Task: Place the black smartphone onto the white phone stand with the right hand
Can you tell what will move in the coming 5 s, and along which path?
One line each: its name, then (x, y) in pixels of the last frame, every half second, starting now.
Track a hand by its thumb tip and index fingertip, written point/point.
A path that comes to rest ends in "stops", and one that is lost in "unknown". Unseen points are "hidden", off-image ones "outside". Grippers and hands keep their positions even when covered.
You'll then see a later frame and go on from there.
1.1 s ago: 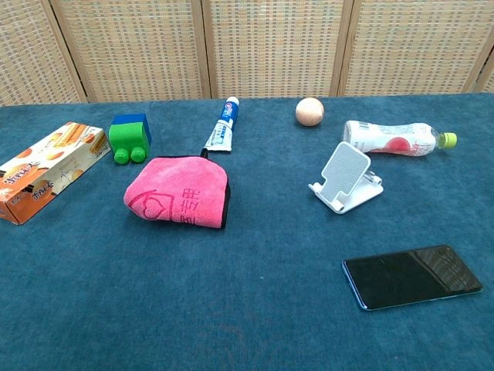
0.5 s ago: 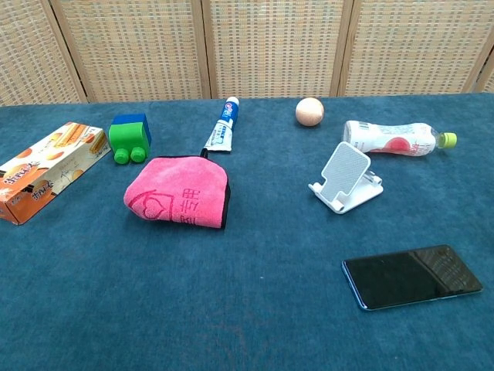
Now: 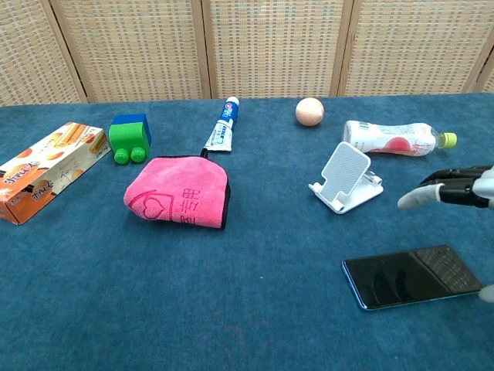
black smartphone: (411, 277) (411, 277) (411, 277) (410, 275) (412, 265) (406, 188) (384, 90) (367, 109) (364, 129) (366, 138) (364, 144)
right robot hand: (481, 294)/(400, 204) (444, 299)/(377, 225) (437, 305)/(379, 238) (429, 302)/(381, 247) (432, 293)/(383, 238) (427, 214)/(376, 164) (406, 111)/(353, 70) (390, 124)/(333, 94) (388, 144)/(335, 117) (387, 151)/(335, 128) (381, 157)/(333, 135)

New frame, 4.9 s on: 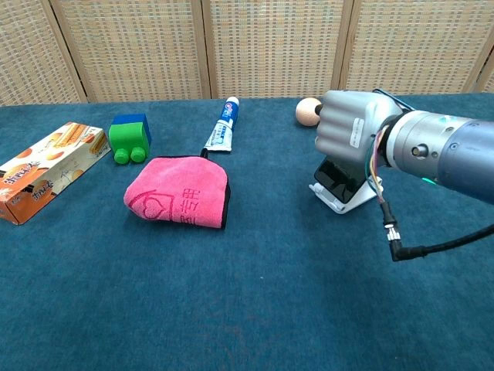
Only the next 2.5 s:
black smartphone: (364, 145) (364, 142) (356, 151) stops
right robot hand: (381, 157)/(333, 135) (376, 158)/(332, 138) (369, 167)/(320, 150) (374, 166)/(305, 151) (384, 158)/(321, 131) (435, 124)/(379, 81)

